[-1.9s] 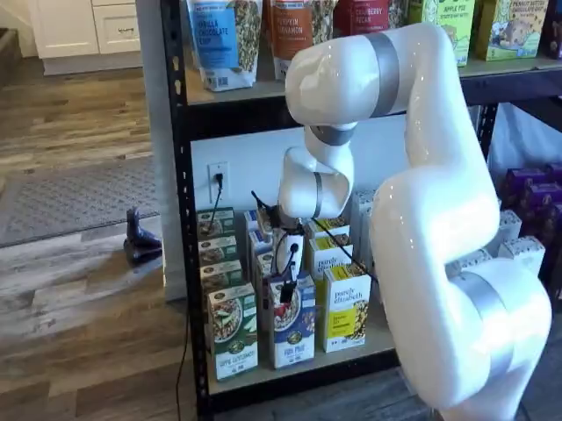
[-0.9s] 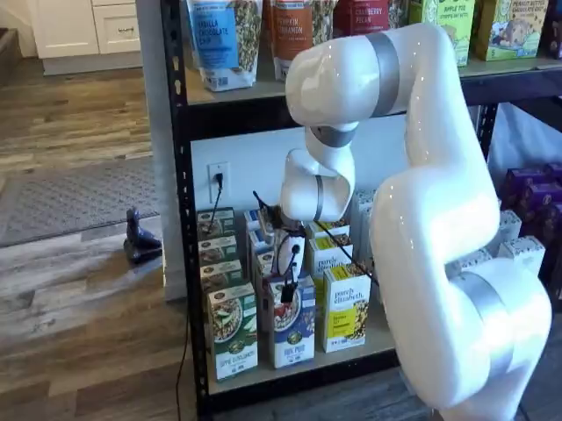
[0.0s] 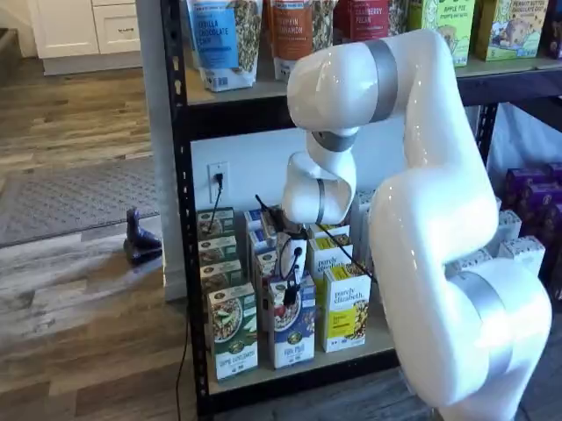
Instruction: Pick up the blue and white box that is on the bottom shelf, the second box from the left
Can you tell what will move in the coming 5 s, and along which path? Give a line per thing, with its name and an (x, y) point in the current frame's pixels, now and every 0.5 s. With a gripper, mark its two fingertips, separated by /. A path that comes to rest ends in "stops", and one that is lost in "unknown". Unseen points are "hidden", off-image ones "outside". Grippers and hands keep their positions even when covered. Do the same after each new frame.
robot gripper: (289, 305)/(284, 280) (290, 305)/(284, 280) (289, 303)/(284, 278) (288, 306)/(284, 282) (291, 312)/(285, 287) (291, 317)/(285, 293) (290, 319)/(286, 302) (289, 319)/(286, 307) (290, 319)/(287, 307) (293, 319)/(290, 308) (297, 321)/(294, 309)

